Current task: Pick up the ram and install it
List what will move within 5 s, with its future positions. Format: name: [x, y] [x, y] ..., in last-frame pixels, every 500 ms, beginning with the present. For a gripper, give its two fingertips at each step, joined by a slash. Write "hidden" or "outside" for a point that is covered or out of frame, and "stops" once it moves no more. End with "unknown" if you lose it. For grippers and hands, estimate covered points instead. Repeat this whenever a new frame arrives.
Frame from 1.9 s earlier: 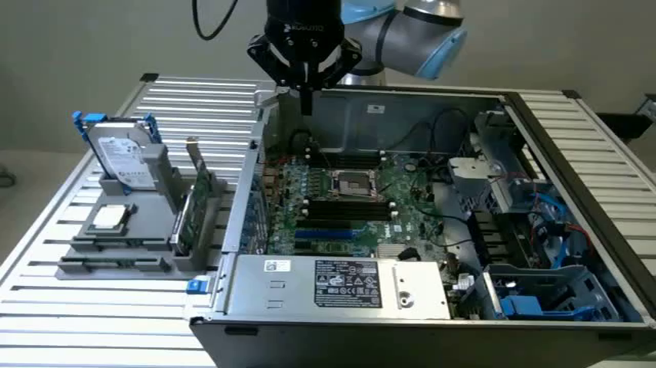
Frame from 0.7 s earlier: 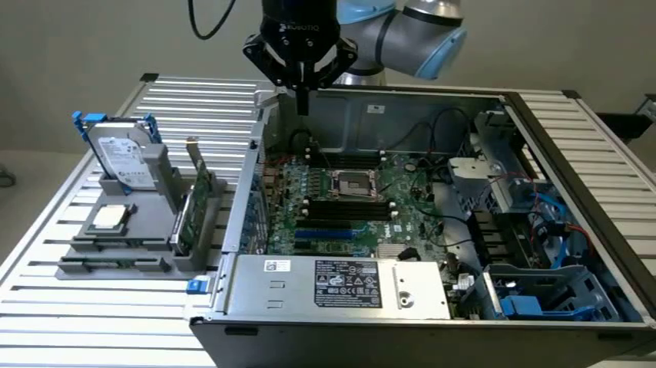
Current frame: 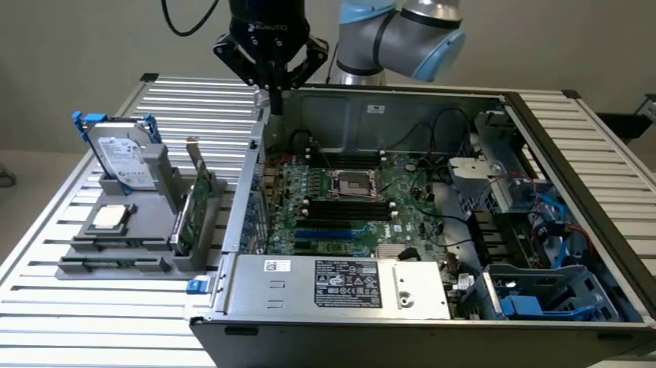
gripper: [277, 110]/[276, 110] [259, 109]/[258, 109] [239, 110]/[239, 110] [219, 110]/[219, 110] [202, 112]/[201, 112] [186, 115]/[185, 115] [169, 121]/[169, 121] [156, 129]/[155, 129] [148, 138]/[148, 138] [143, 147]/[142, 147] [136, 154]/[135, 154]

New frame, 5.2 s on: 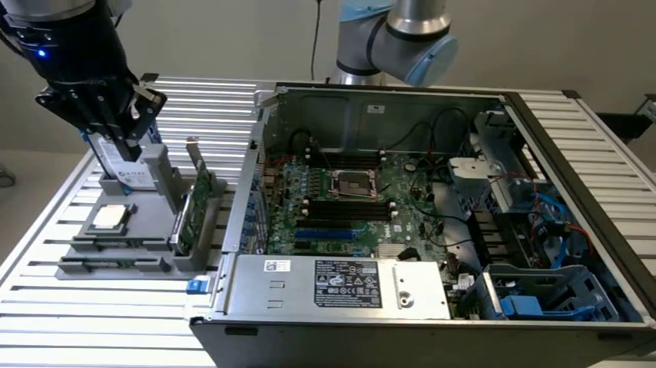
gripper: [133, 156]/[133, 156] [127, 162]/[126, 162] [120, 166]/[120, 166] [112, 170]/[112, 170] [109, 174]/[108, 174] [104, 177]/[103, 177] [98, 179]/[97, 179] stops

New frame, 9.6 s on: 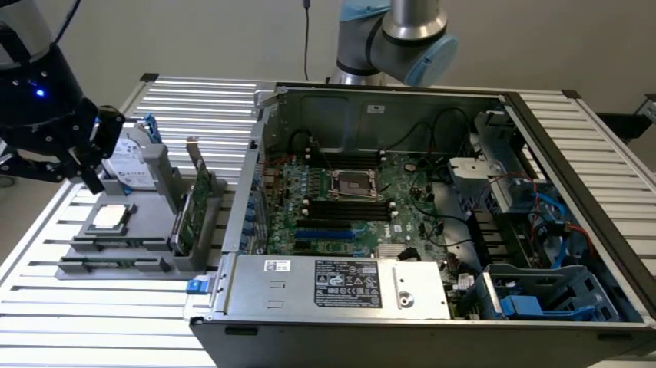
gripper: [95, 189]/[95, 189] [96, 190]/[95, 190] [96, 192]/[96, 192] [97, 193]/[97, 194] [98, 195]/[98, 196] [99, 197]/[98, 197] [99, 198]/[99, 199] [99, 198]/[97, 200] [104, 195]/[93, 209] [106, 200]/[94, 216] [106, 207]/[94, 223]

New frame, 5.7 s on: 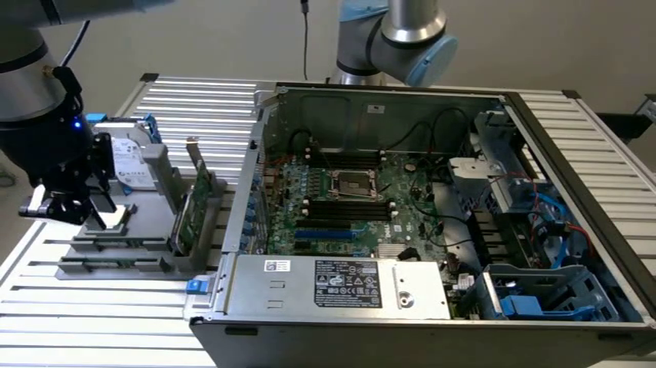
gripper: [107, 212]/[97, 229] [106, 218]/[97, 234] [102, 224]/[94, 241] [102, 230]/[94, 247] [104, 236]/[96, 253] [106, 241]/[99, 258] [108, 245]/[102, 262] [111, 248]/[105, 265] [113, 252]/[108, 268] [115, 255]/[110, 271] [117, 256]/[112, 272]

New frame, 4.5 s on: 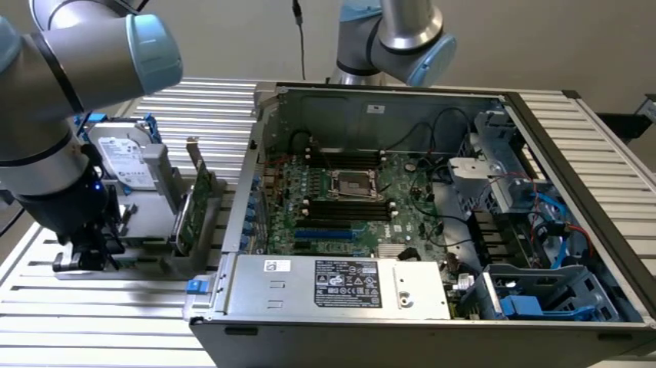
gripper: [115, 255]/[110, 271] [117, 256]/[112, 272] [117, 256]/[111, 272] [117, 256]/[111, 272] [117, 257]/[112, 271] [116, 259]/[112, 269] [115, 261]/[113, 266] [115, 263]/[114, 265] [115, 263]/[114, 265] [113, 260]/[112, 263] [109, 256]/[108, 258]

